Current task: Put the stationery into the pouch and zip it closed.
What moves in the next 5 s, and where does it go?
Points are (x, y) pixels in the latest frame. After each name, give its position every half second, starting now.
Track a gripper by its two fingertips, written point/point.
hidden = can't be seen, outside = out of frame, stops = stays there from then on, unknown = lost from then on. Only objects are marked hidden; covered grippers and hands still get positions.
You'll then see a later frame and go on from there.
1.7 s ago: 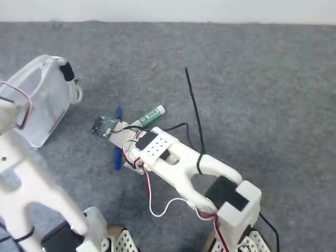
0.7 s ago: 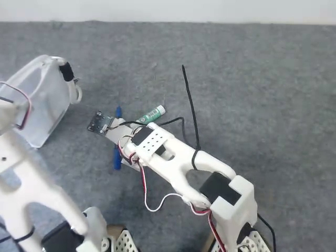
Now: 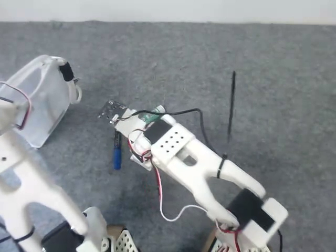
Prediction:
translucent mesh zipper pouch: (40, 100) (54, 97) (68, 95) (83, 93) (86, 93) (90, 94) (94, 94) stops
beige pen: hidden hidden hidden (171, 135) (175, 132) (176, 128) (170, 123) (168, 114) (165, 107) (161, 93) (159, 78)
left gripper: (5, 104)/(9, 106) (19, 100)/(23, 102) (33, 97)/(37, 99) (47, 93)/(51, 95) (50, 92)/(54, 94) (54, 92)/(58, 94) (58, 91)/(62, 94) stops
right gripper: (141, 146)/(146, 142) (148, 137)/(154, 133) (155, 128)/(161, 125) (161, 120)/(167, 118) (167, 117)/(173, 115) (167, 113)/(174, 111) (165, 106)/(173, 104) (166, 96)/(174, 95) (166, 91)/(175, 91) (165, 80)/(175, 81) (167, 67)/(177, 69)

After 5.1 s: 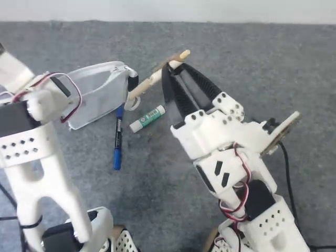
translucent mesh zipper pouch: (95, 94) (95, 95) (95, 95) (95, 95) (95, 95) (95, 95) (95, 95) (95, 95) (95, 95) (85, 95) (68, 95)
beige pen: (158, 76) (134, 89) (130, 84) (110, 68) (98, 56) (96, 64) (93, 72) hidden hidden hidden hidden
left gripper: (59, 91)/(62, 93) (59, 91)/(62, 94) (59, 92)/(62, 94) (59, 92)/(62, 94) (59, 92)/(62, 94) (59, 92)/(62, 94) (59, 92)/(62, 94) (59, 92)/(62, 94) (59, 92)/(62, 94) (47, 95)/(51, 97) (31, 99)/(35, 101)
right gripper: (167, 64)/(177, 66) (137, 84)/(151, 82) (133, 79)/(147, 78) (108, 60)/(121, 58) (94, 45)/(106, 44) (92, 54)/(103, 52) (89, 62)/(99, 61) (96, 63)/(109, 58) (104, 63)/(118, 55) (118, 63)/(133, 57) (129, 76)/(143, 71)

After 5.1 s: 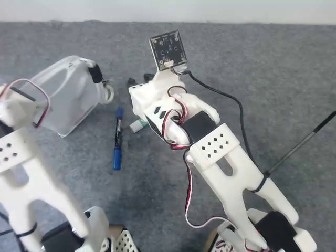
right gripper: (130, 79)/(145, 75) (147, 85)/(162, 82) (147, 101)/(163, 100) (147, 105)/(162, 105) (146, 108)/(161, 110) (144, 109)/(160, 111) (144, 109)/(159, 112) (143, 110)/(159, 112) (145, 110)/(160, 113) (147, 110)/(161, 113) (149, 111)/(163, 113)

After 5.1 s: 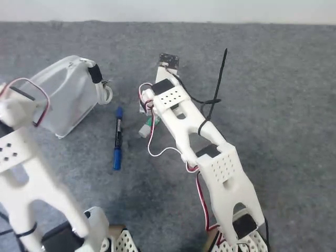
translucent mesh zipper pouch: (64, 96) (64, 96) (64, 96) (64, 96) (67, 95) (76, 94) (85, 93) stops
green and white glue stick: (153, 120) (157, 119) (158, 122) (158, 117) (162, 115) (168, 117) (173, 120) (178, 121) (171, 111) (143, 87) (118, 67)
left gripper: (27, 100)/(30, 102) (27, 100)/(30, 102) (27, 100)/(30, 102) (27, 100)/(30, 102) (31, 99)/(35, 101) (44, 96)/(47, 98) (55, 93)/(58, 96) stops
right gripper: (150, 111)/(163, 113) (153, 111)/(165, 113) (154, 112)/(165, 114) (153, 106)/(165, 108) (156, 104)/(168, 105) (160, 106)/(173, 105) (164, 108)/(178, 107) (168, 108)/(184, 107) (160, 97)/(178, 96) (132, 72)/(151, 70) (107, 51)/(126, 49)

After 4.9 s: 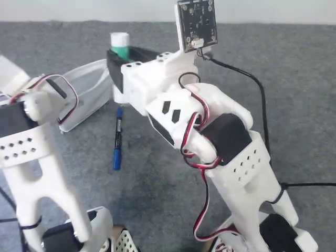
translucent mesh zipper pouch: (85, 93) (85, 93) (85, 93) (85, 93) (82, 93) (83, 94) (86, 99) (87, 99) (87, 100) (86, 101) (77, 102)
green and white glue stick: (121, 68) (107, 61) (94, 54) (83, 51) (76, 62) (78, 67) (88, 83) (85, 90) (75, 104) (73, 105) (64, 109)
left gripper: (55, 93)/(58, 96) (55, 93)/(58, 96) (55, 93)/(58, 96) (55, 93)/(58, 96) (55, 93)/(58, 96) (55, 93)/(58, 96) (52, 94)/(56, 96) (52, 94)/(56, 96) (52, 94)/(56, 96) (52, 94)/(55, 96) (43, 97)/(46, 99)
right gripper: (109, 52)/(129, 50) (96, 46)/(115, 44) (83, 40)/(101, 38) (73, 38)/(90, 36) (65, 50)/(81, 48) (68, 55)/(85, 54) (79, 74)/(97, 71) (80, 77)/(97, 73) (82, 80)/(97, 74) (95, 87)/(111, 81) (114, 96)/(130, 91)

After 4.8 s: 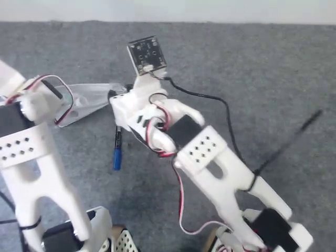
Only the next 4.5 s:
translucent mesh zipper pouch: (85, 101) (65, 104) (46, 108) (39, 108) (34, 110) (25, 112) stops
green and white glue stick: (72, 104) (53, 116) (35, 127) (28, 131) (25, 132) (19, 134) stops
blue marker: (118, 138) (118, 138) (118, 138) (118, 138) (118, 138) (118, 138) (118, 138) (118, 138) (122, 141) (131, 147)
left gripper: (50, 94)/(54, 97) (31, 100)/(35, 102) (12, 106)/(15, 108) (4, 108)/(8, 111) (4, 109)/(7, 111) outside outside outside outside outside
right gripper: (111, 92)/(127, 86) (120, 103)/(136, 98) (129, 114)/(145, 109) (129, 120)/(144, 115) (124, 125)/(138, 121) (117, 134)/(131, 129) (113, 133)/(126, 128) (112, 130)/(125, 125) (114, 130)/(125, 125) (118, 131)/(125, 127)

